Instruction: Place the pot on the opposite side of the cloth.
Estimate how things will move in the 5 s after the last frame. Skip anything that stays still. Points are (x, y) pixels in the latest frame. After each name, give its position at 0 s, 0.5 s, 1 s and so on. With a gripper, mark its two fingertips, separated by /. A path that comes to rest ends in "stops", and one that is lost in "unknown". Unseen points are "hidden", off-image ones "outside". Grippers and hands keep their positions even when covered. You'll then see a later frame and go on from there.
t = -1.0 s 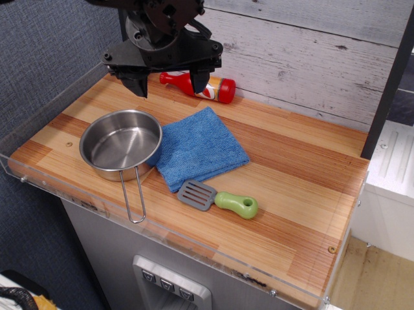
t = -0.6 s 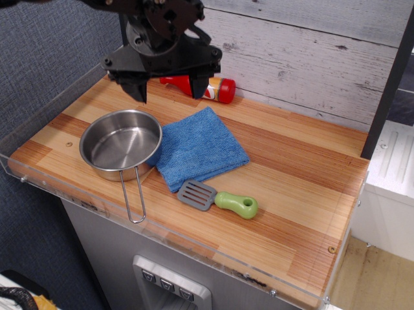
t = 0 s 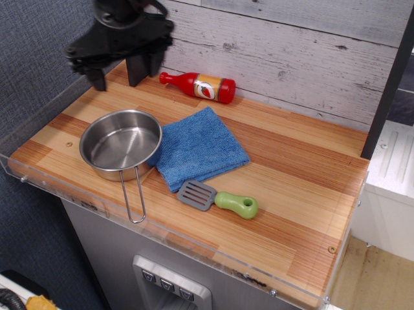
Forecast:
steel pot with wire handle: (122, 146) (122, 146) (122, 146) (121, 146) (120, 145) (102, 140) (104, 136) (114, 102) (159, 72) (214, 79) (252, 96)
black robot gripper: (102, 90)/(153, 76) (99, 106)/(146, 90) (116, 125)/(158, 107) (128, 130)/(163, 116) (133, 128)/(151, 121) (135, 127)/(143, 123) (135, 120)/(143, 116) (146, 87)/(155, 84) (193, 59)/(201, 56) (247, 67)/(255, 65) (285, 88)/(294, 87)

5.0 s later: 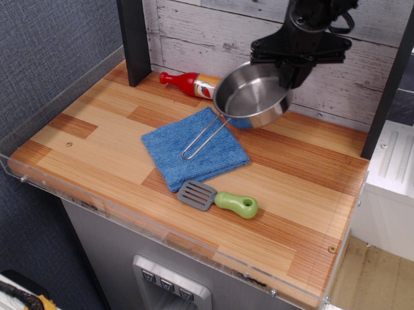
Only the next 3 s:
steel pot with wire handle: (252, 96) (246, 118) (237, 133) (241, 134) stops
blue folded cloth: (195, 149) (191, 152) (184, 156) stops
black robot gripper: (285, 88)/(294, 87) (278, 115)/(289, 115) (270, 136)/(283, 138) (252, 135)/(290, 136) (244, 134)/(289, 137) (223, 79)/(272, 75) (197, 32)/(250, 25)

